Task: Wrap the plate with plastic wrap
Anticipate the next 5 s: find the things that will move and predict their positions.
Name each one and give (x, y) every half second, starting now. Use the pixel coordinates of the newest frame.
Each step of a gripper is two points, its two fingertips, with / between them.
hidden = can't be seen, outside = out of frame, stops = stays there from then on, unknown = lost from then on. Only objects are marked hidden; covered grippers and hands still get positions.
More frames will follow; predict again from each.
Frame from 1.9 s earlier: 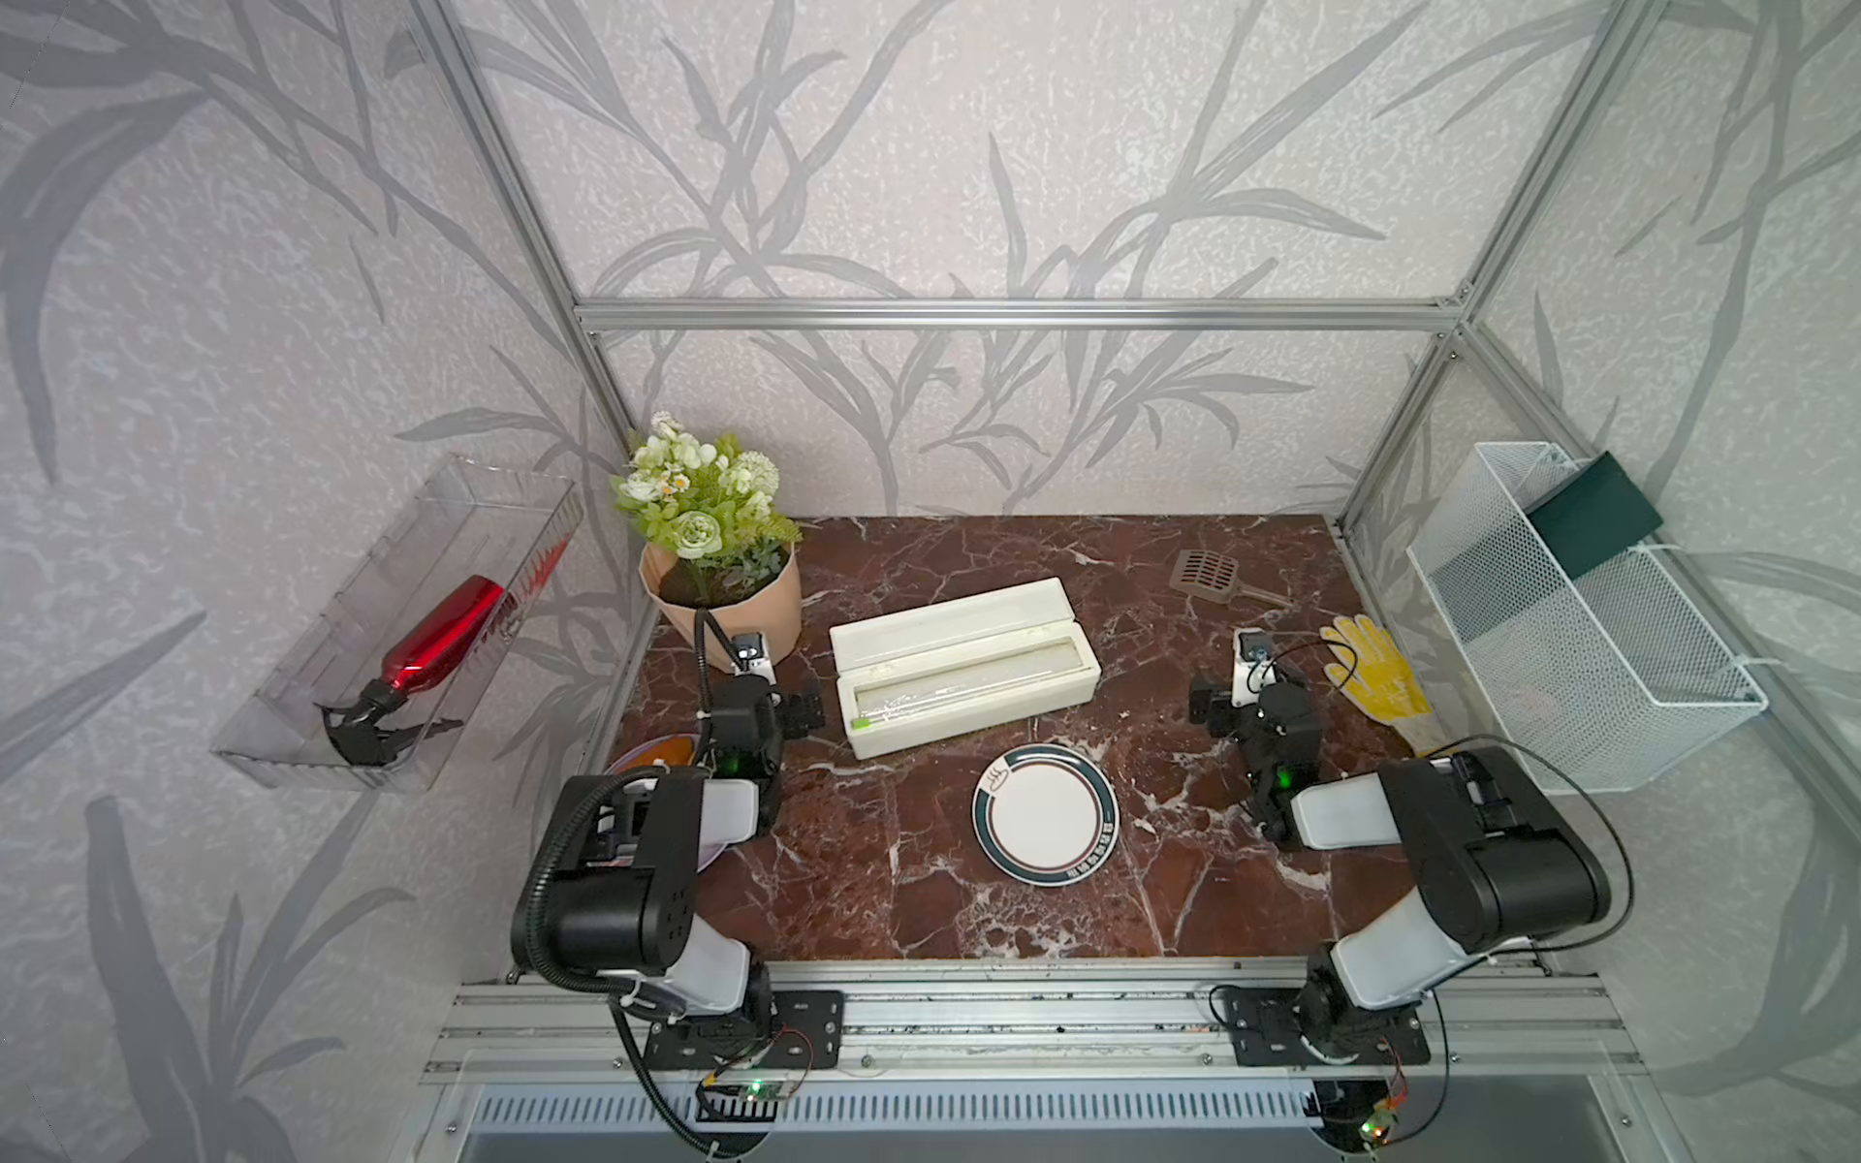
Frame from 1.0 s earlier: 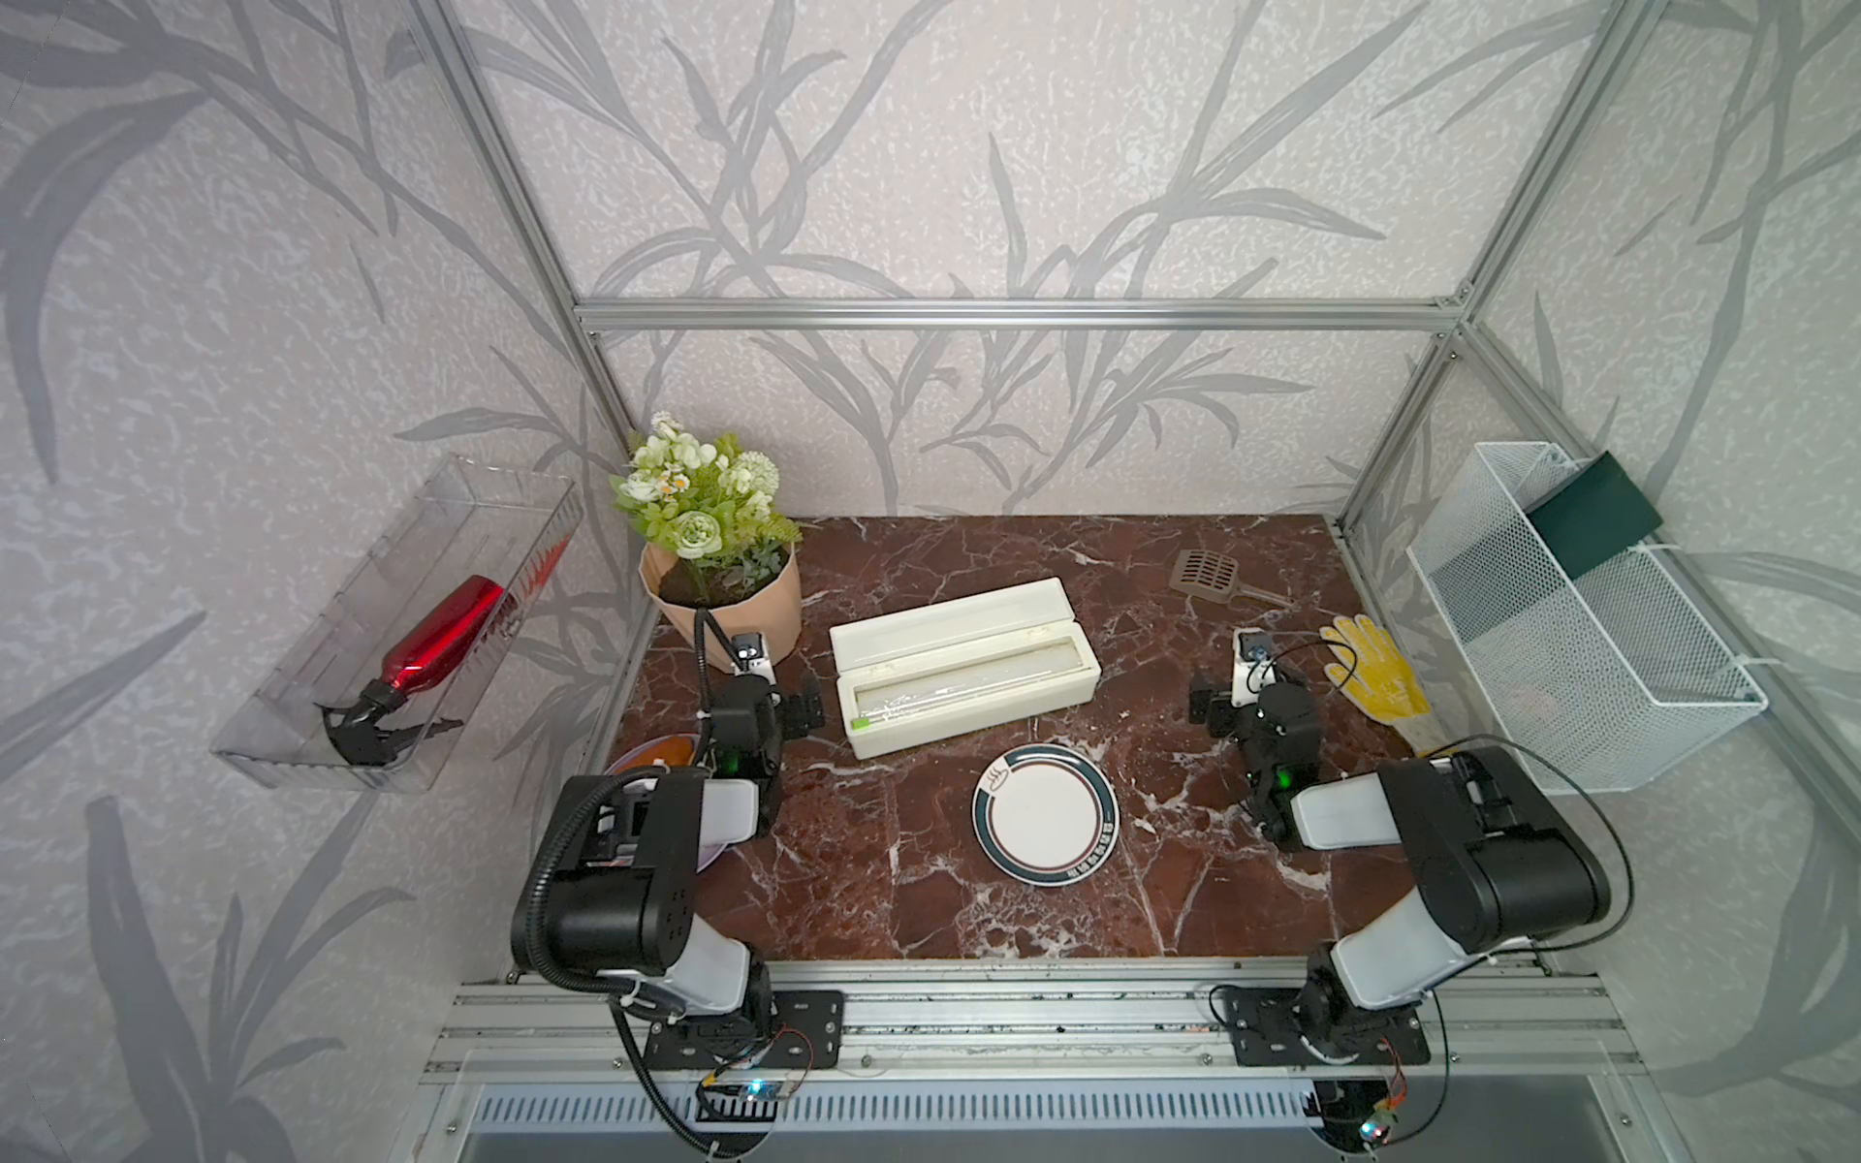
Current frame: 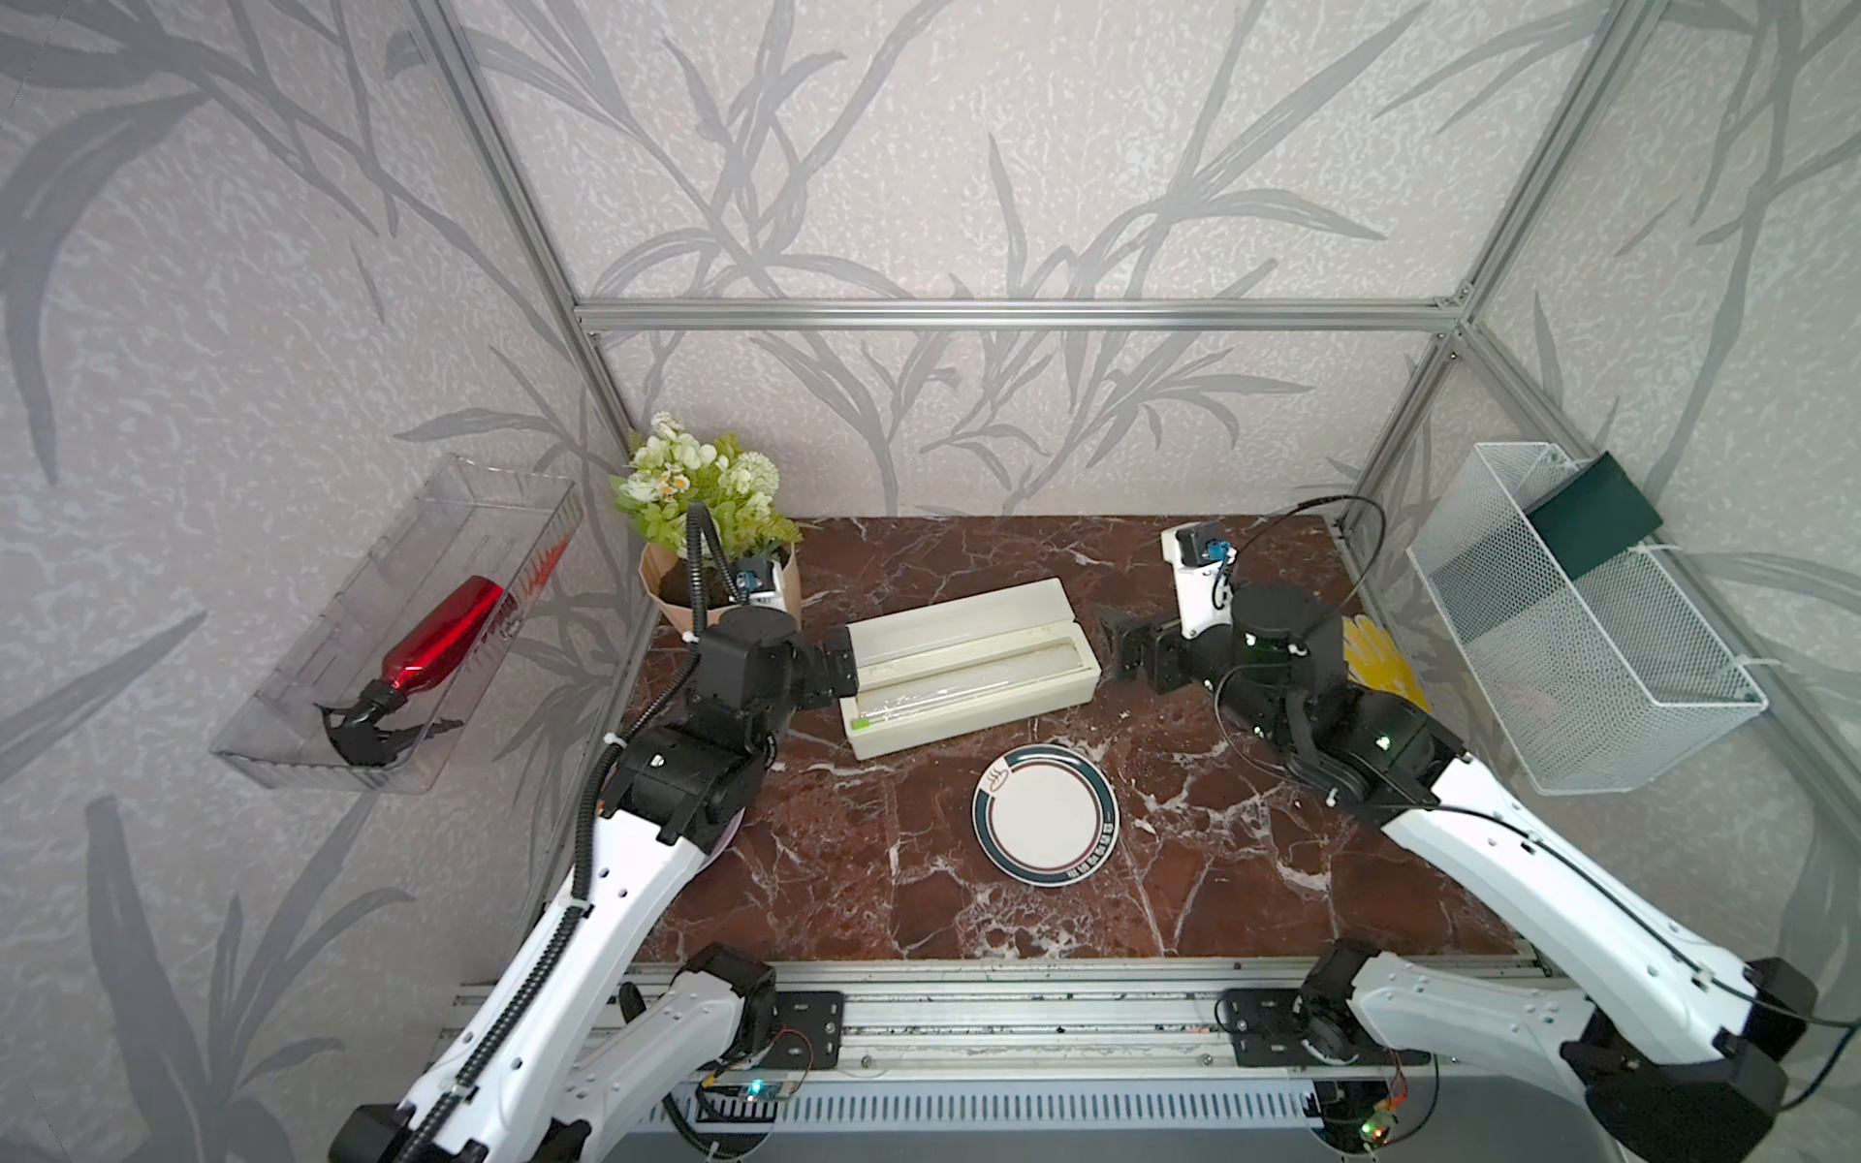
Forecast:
cream plastic wrap dispenser box: (963, 666) (963, 666) (963, 666) (963, 666) (963, 666) (963, 666) (965, 661) (991, 639) (1021, 632) stops
clear plastic wrap sheet: (965, 686) (965, 686) (965, 686) (965, 686) (965, 686) (965, 686) (968, 682) (994, 655) (1022, 646) stops
robot's left gripper: (755, 641)/(844, 632) (841, 705)/(904, 712) (868, 697)/(914, 705) (874, 703)/(914, 709) (880, 704)/(904, 707) (885, 704)/(897, 706) (890, 700)/(892, 700) (913, 660)/(915, 661) (958, 650)/(960, 651) (956, 621)/(958, 621) (934, 588)/(936, 589)
robot's right gripper: (1102, 608)/(1183, 582) (1059, 685)/(1120, 675) (1032, 669)/(1088, 661) (1032, 661)/(1083, 658) (1023, 653)/(1067, 655) (1032, 666)/(1054, 666) (1043, 659)/(1044, 659) (1071, 641)/(1073, 641) (1111, 644)/(1112, 644) (1096, 605)/(1097, 606) (1116, 592)/(1118, 592)

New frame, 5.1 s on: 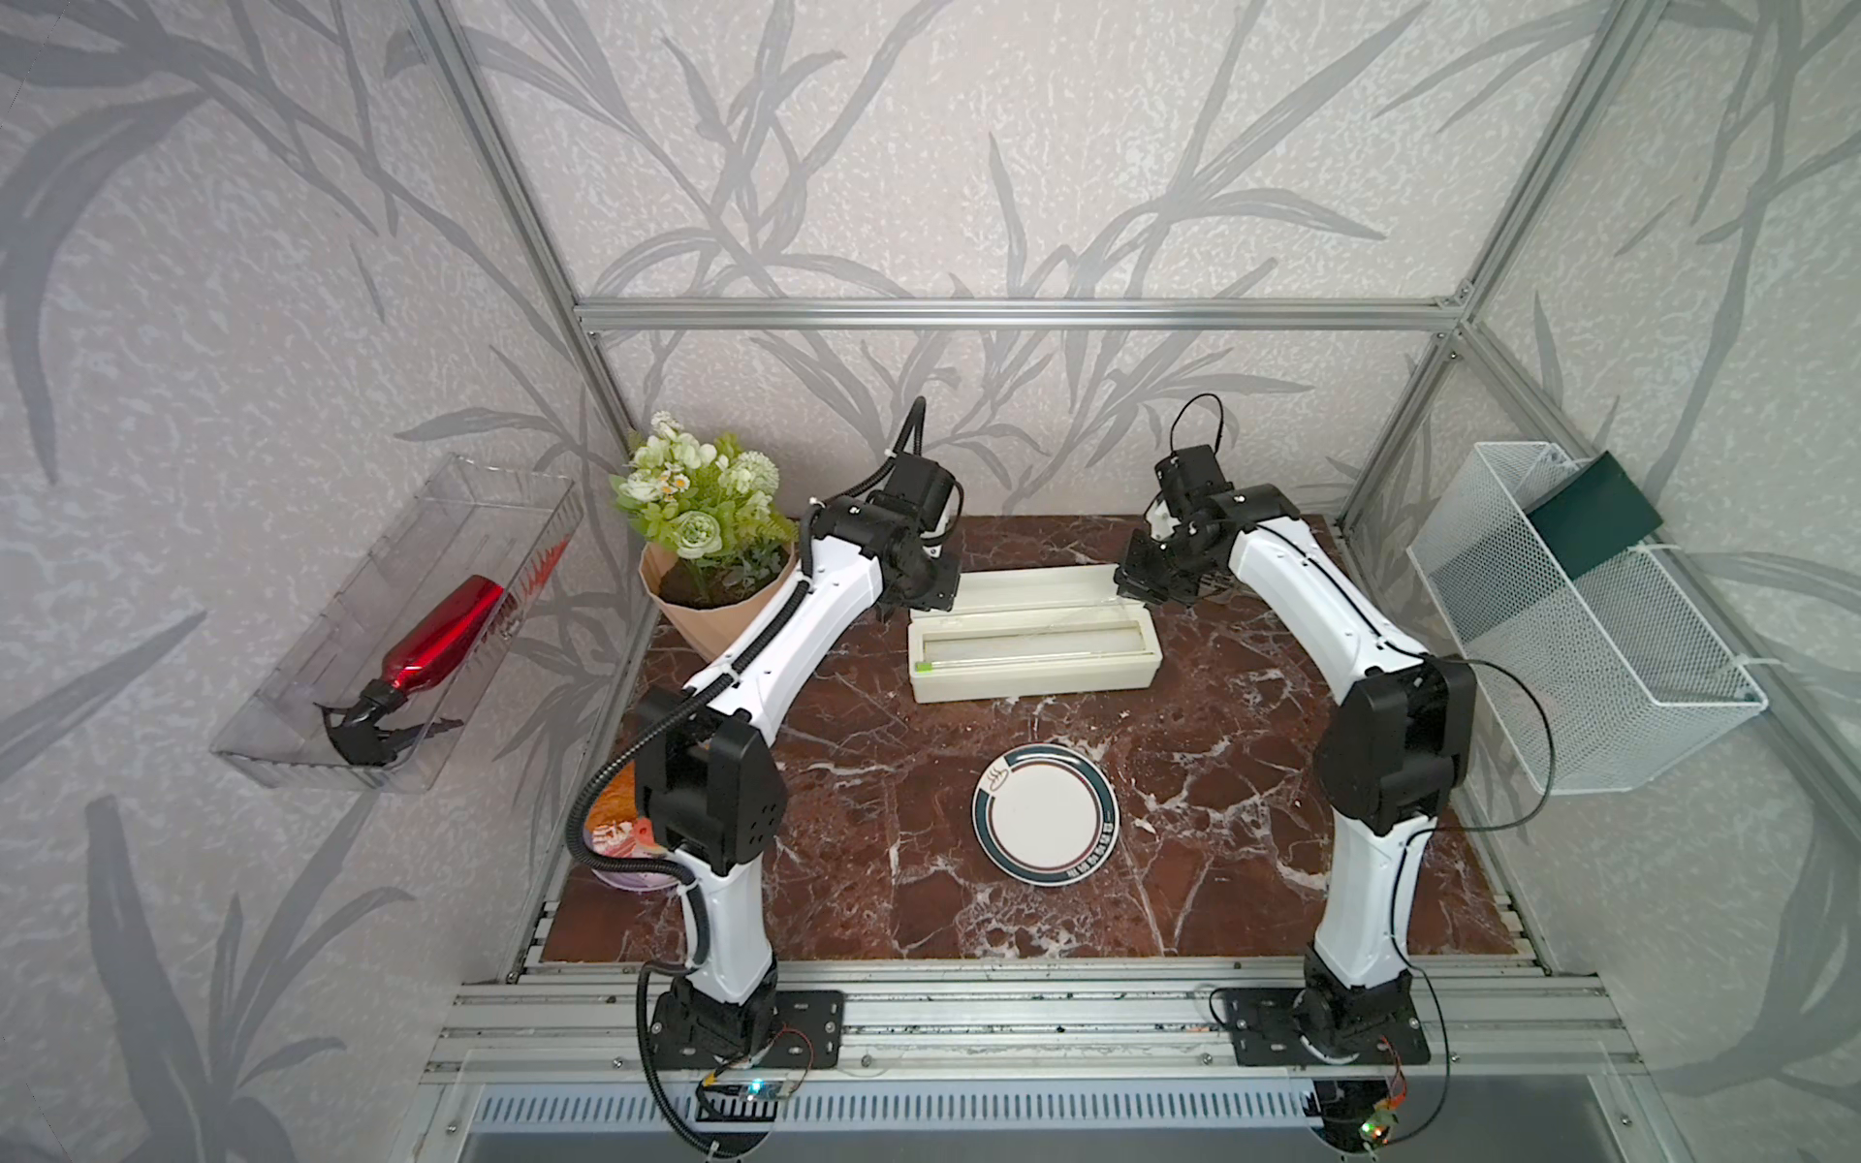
clear plastic wrap sheet: (1032, 645) (1032, 645) (1032, 645) (1032, 645) (1032, 645) (1035, 637) (1034, 629) (1027, 616) (1030, 601) (1032, 584) (1033, 567)
robot's left gripper: (930, 591)/(933, 592) (928, 631)/(984, 645) (958, 650)/(1012, 680) (943, 653)/(980, 680) (962, 662)/(964, 664) (953, 627)/(956, 628) (946, 622)/(949, 623) (934, 586)/(937, 587) (936, 555)/(939, 556) (931, 521)/(934, 522) (919, 504)/(923, 505)
robot's right gripper: (1120, 589)/(1122, 590) (1118, 599)/(1120, 600) (1116, 599)/(1118, 600) (1114, 599)/(1116, 600) (1113, 601)/(1115, 602) (1121, 612)/(1123, 613) (1113, 591)/(1114, 592) (1111, 560)/(1112, 562) (1112, 526)/(1112, 528) (1115, 493)/(1116, 494) (1122, 467)/(1122, 468)

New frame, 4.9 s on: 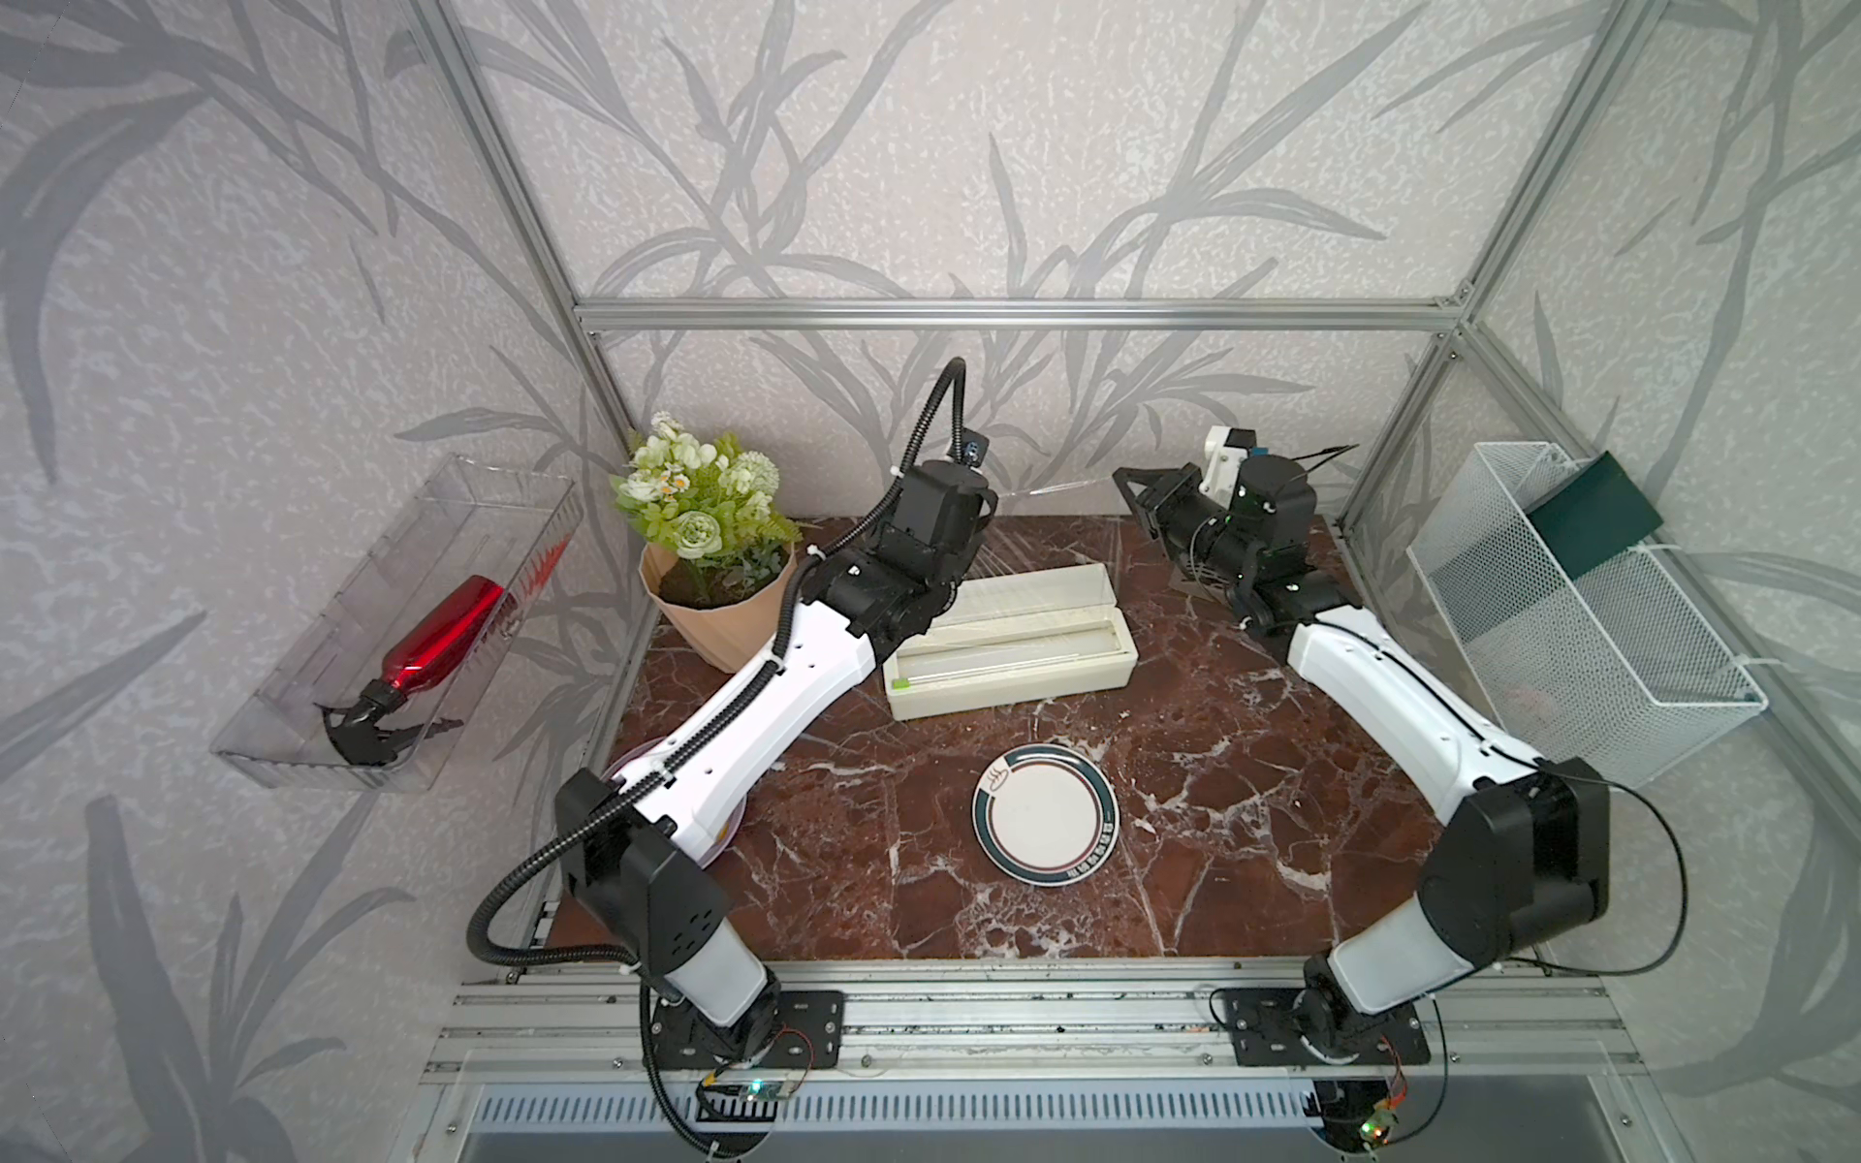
clear plastic wrap sheet: (1032, 570) (1035, 561) (1039, 553) (1047, 574) (1057, 640) (1069, 727) (1081, 800) (1082, 827) (1066, 825) (1054, 821) (1048, 817)
robot's left gripper: (922, 505)/(926, 506) (924, 493)/(927, 494) (930, 474)/(933, 475) (944, 511)/(948, 513) (964, 634)/(968, 636) (1034, 780)/(1037, 783) (1035, 908)/(1037, 911) (1028, 969)/(1030, 973) (1000, 960)/(1002, 962) (983, 938)/(985, 940) (970, 921)/(973, 923)
robot's right gripper: (1121, 470)/(1122, 471) (1125, 455)/(1126, 457) (1138, 434)/(1139, 435) (1167, 460)/(1168, 462) (1200, 574)/(1201, 575) (1258, 728)/(1260, 729) (1252, 853)/(1254, 854) (1256, 915)/(1258, 916) (1212, 909)/(1214, 909) (1185, 873)/(1187, 873) (1171, 867)/(1173, 867)

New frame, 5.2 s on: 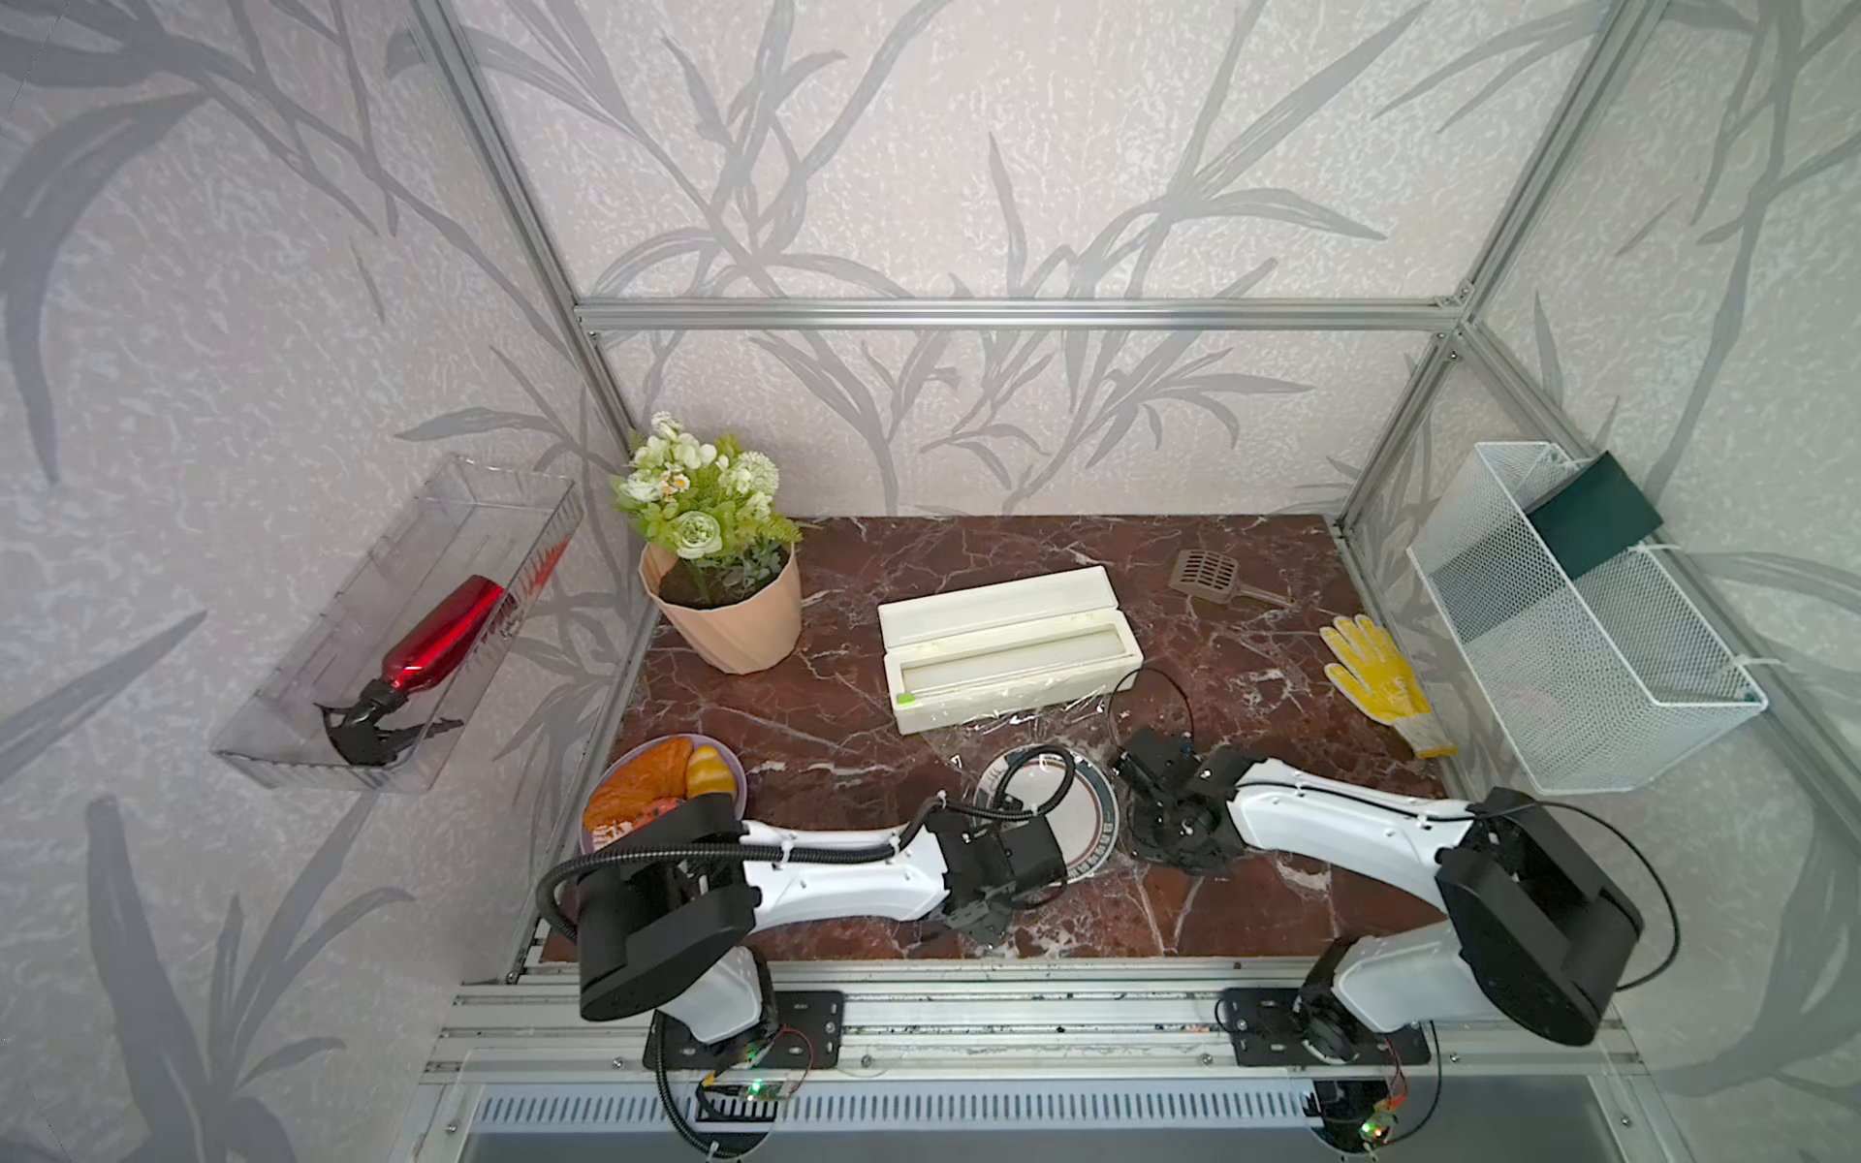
white plate with dark green rim: (1044, 814) (1041, 808) (1041, 808) (1040, 808) (1037, 807) (1031, 803) (1059, 808) (1068, 800) (1058, 779) (1051, 758) (1049, 742)
clear plastic wrap sheet: (1047, 814) (1041, 808) (1041, 808) (1040, 808) (1037, 807) (1033, 803) (1053, 804) (1058, 797) (1050, 781) (1046, 765) (1044, 751)
robot's left gripper: (966, 903)/(969, 904) (961, 877)/(963, 879) (931, 859)/(970, 877) (919, 845)/(957, 861) (959, 842)/(993, 853) (975, 843)/(1009, 852) (964, 816)/(998, 824) (936, 729)/(973, 731) (933, 718)/(970, 718) (917, 711)/(956, 711) (897, 719)/(936, 717)
robot's right gripper: (1163, 847)/(1165, 847) (1137, 812)/(1138, 812) (1139, 783)/(1180, 791) (1120, 826)/(1149, 838) (1099, 824)/(1116, 833) (1088, 816)/(1091, 818) (1124, 831)/(1126, 833) (1135, 824)/(1137, 825) (1117, 801)/(1118, 802) (1115, 781)/(1116, 782) (1108, 745)/(1109, 746)

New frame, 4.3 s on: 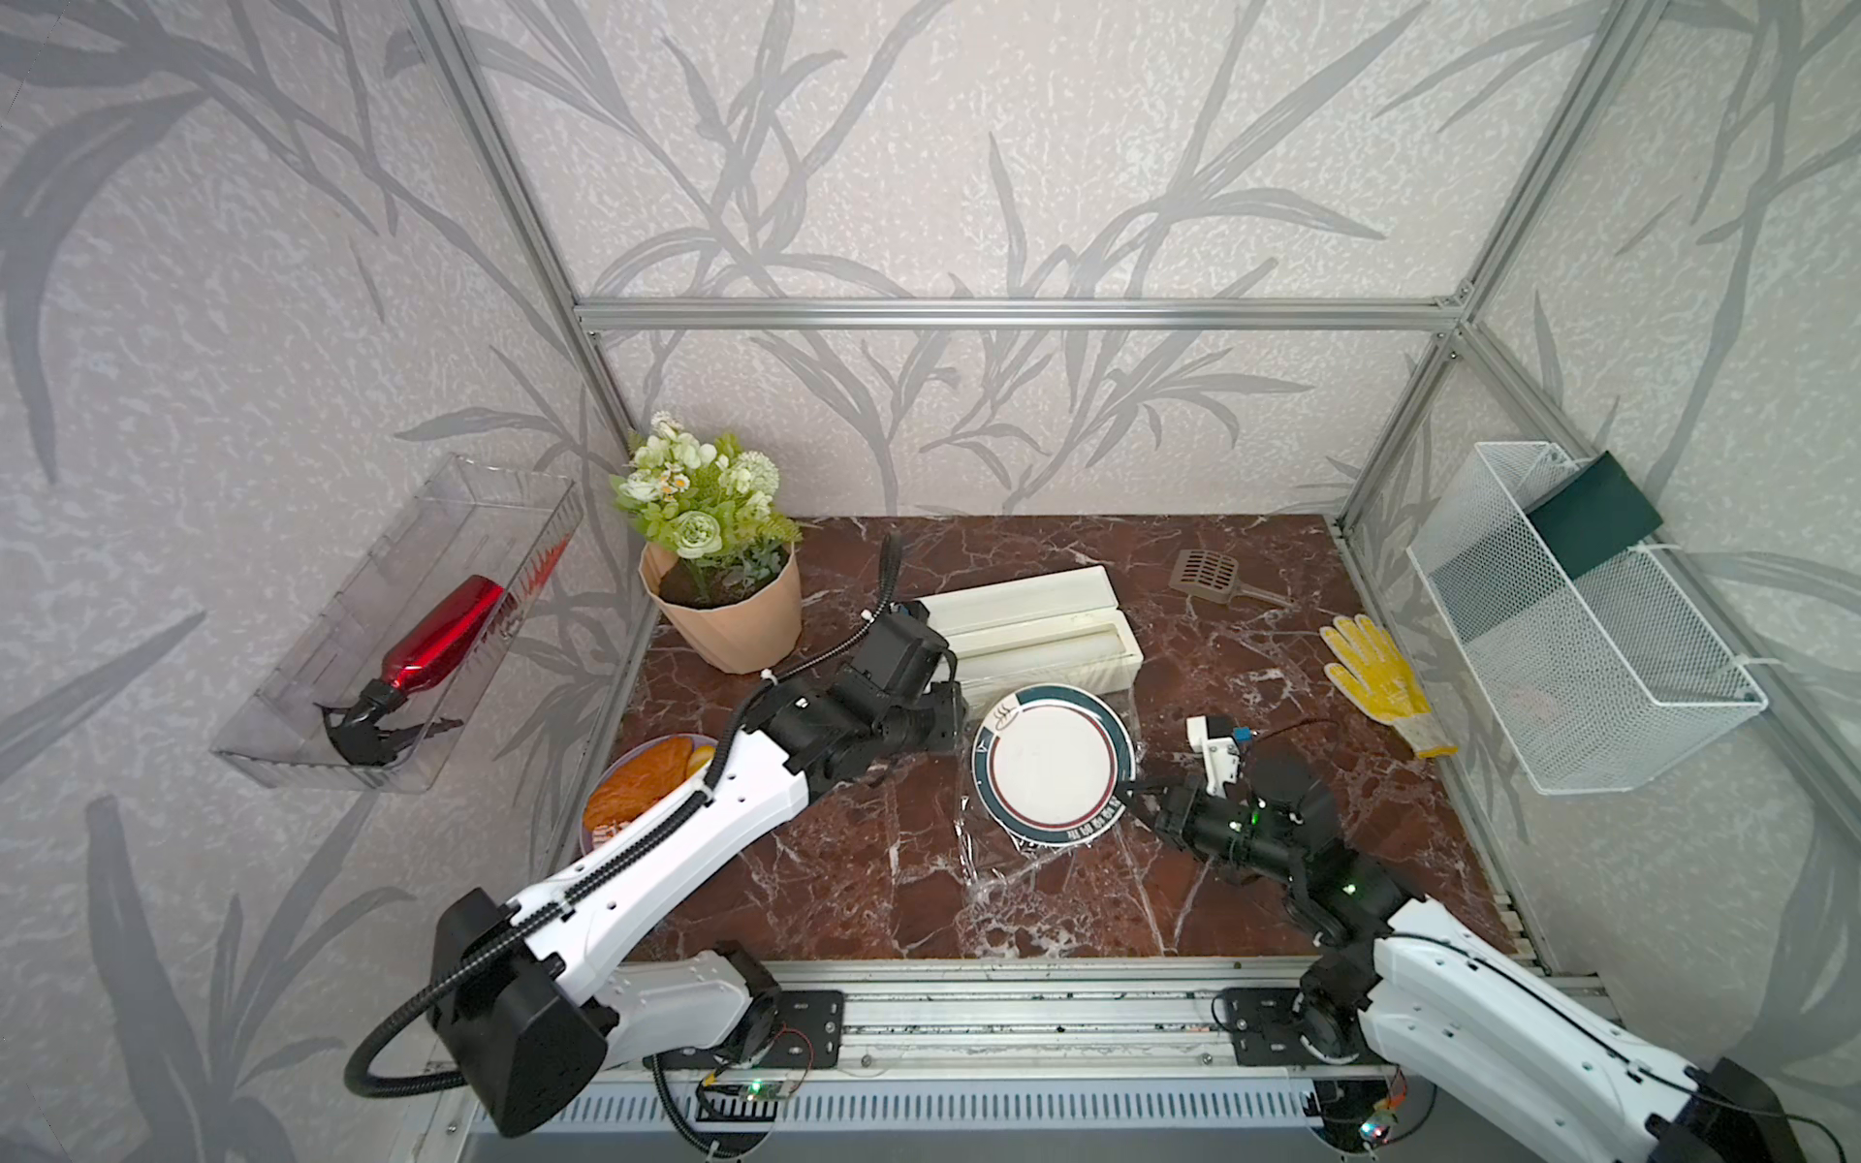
white plate with dark green rim: (1053, 765) (1050, 748) (1047, 732) (1044, 715) (1046, 719) (1047, 721) (1045, 720) (1044, 716) (1039, 697) (1038, 676) (1041, 673)
clear plastic wrap sheet: (1047, 770) (1045, 757) (1043, 743) (1041, 730) (1043, 732) (1044, 731) (1044, 727) (1044, 722) (1039, 702) (1038, 684) (1041, 681)
robot's left gripper: (928, 711)/(965, 710) (904, 711)/(943, 709) (918, 715)/(955, 710) (962, 757)/(992, 744) (932, 765)/(967, 753) (971, 786)/(997, 768) (994, 766)/(1012, 750) (1005, 758)/(1009, 755) (997, 744)/(999, 742) (994, 715)/(997, 713) (993, 709)/(996, 709)
robot's right gripper: (1115, 790)/(1117, 791) (1113, 759)/(1114, 760) (1106, 739)/(1107, 740) (1109, 736)/(1110, 738) (1113, 741)/(1114, 743) (1112, 742)/(1114, 743) (1111, 738)/(1112, 740) (1110, 740)/(1111, 741) (1107, 726)/(1108, 727) (1111, 681)/(1121, 688) (1154, 695)/(1177, 700)

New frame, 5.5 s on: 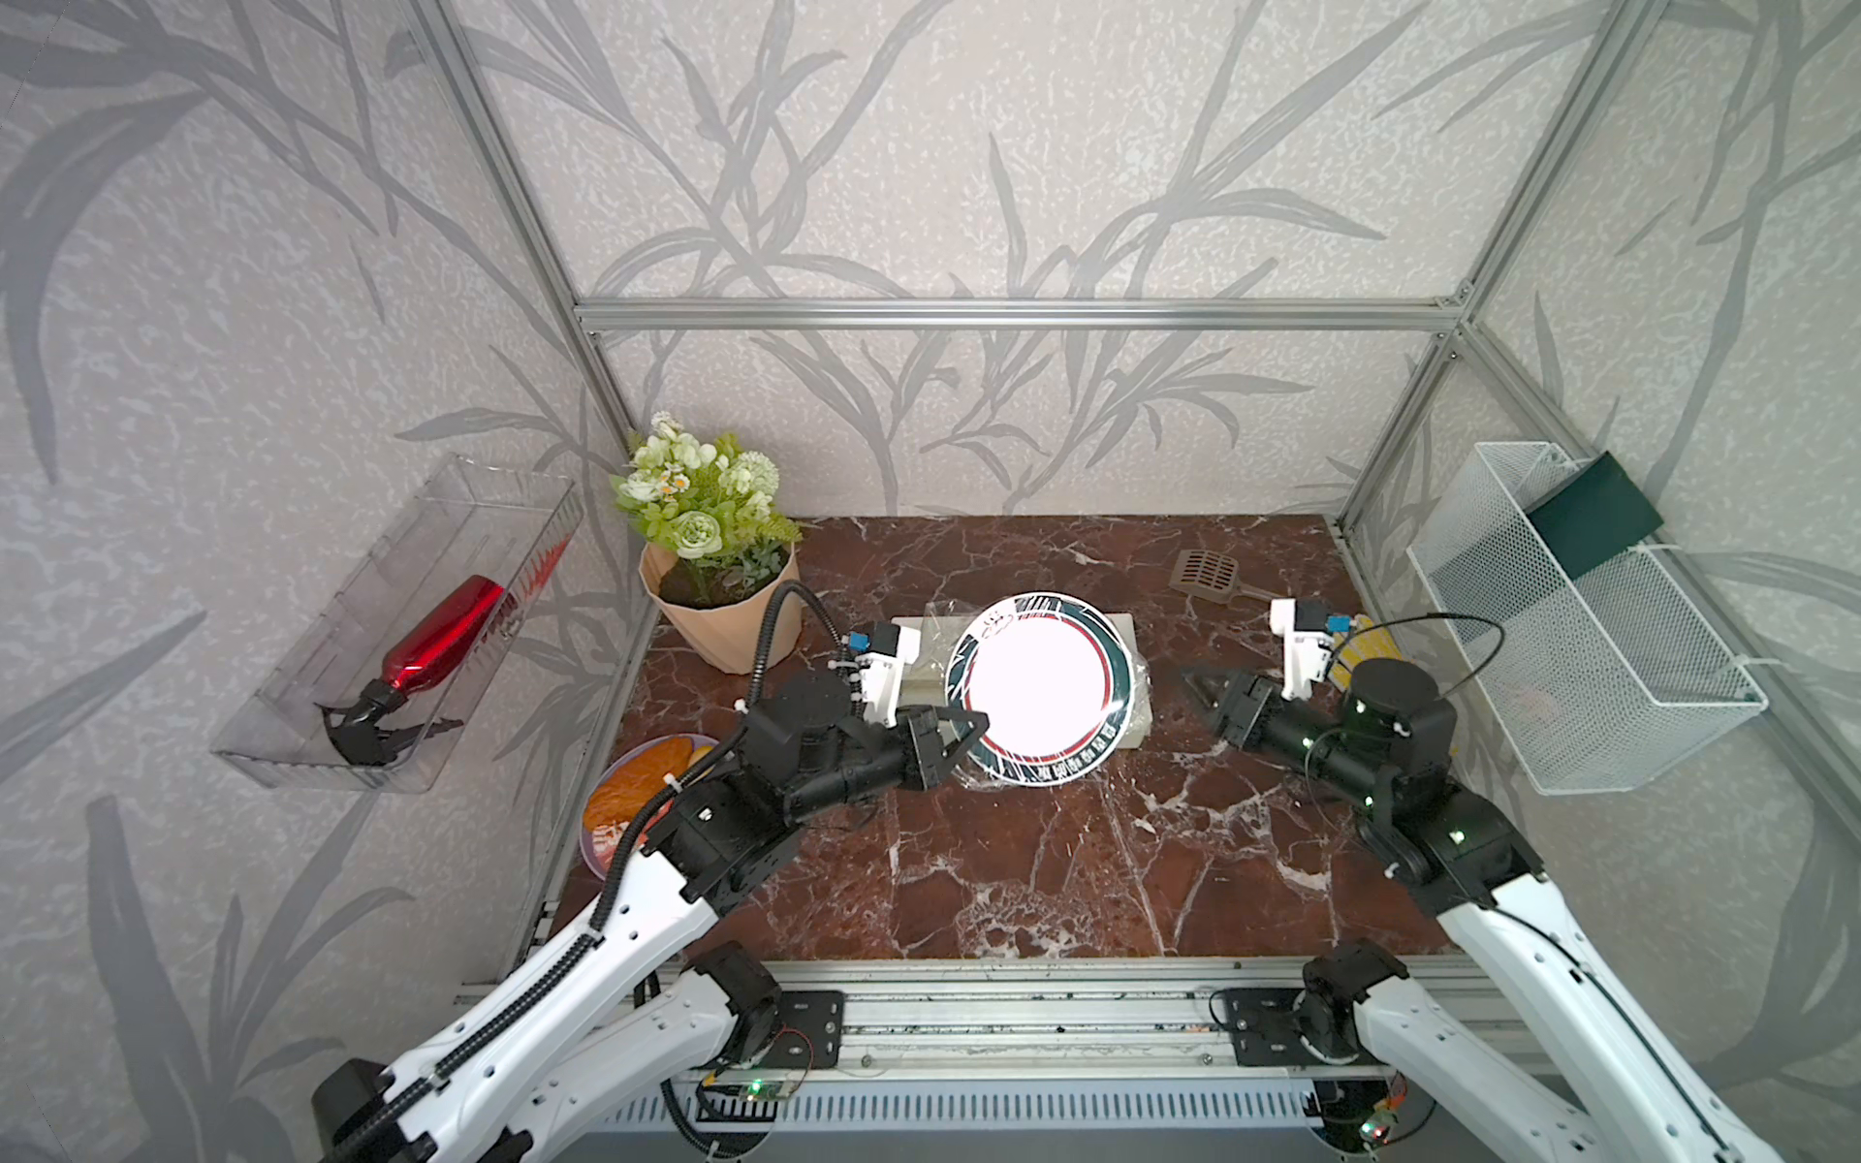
white plate with dark green rim: (1038, 689) (1030, 721) (1034, 716) (1036, 718) (1038, 718) (1040, 720) (1032, 741) (1024, 779) (1026, 818) (1037, 839) (1045, 843)
clear plastic wrap sheet: (1038, 692) (1030, 712) (1034, 710) (1036, 712) (1038, 713) (1040, 714) (1033, 734) (1028, 769) (1031, 804) (1043, 825) (1047, 831)
robot's left gripper: (985, 722)/(988, 722) (971, 757)/(974, 757) (977, 750)/(979, 750) (978, 750)/(981, 751) (979, 750)/(982, 751) (981, 749)/(984, 749) (972, 767)/(974, 767) (964, 808)/(967, 808) (976, 847)/(979, 846) (987, 861)/(991, 860) (998, 859)/(1002, 857)
robot's right gripper: (1174, 668)/(1192, 674) (1110, 631)/(1111, 632) (1137, 652)/(1151, 666) (1108, 674)/(1125, 727) (1114, 644)/(1114, 692) (1087, 663)/(1087, 692) (1103, 715)/(1103, 717) (1118, 792)/(1118, 794) (1119, 827)/(1119, 829) (1118, 830)/(1119, 832) (1147, 820)/(1166, 848)

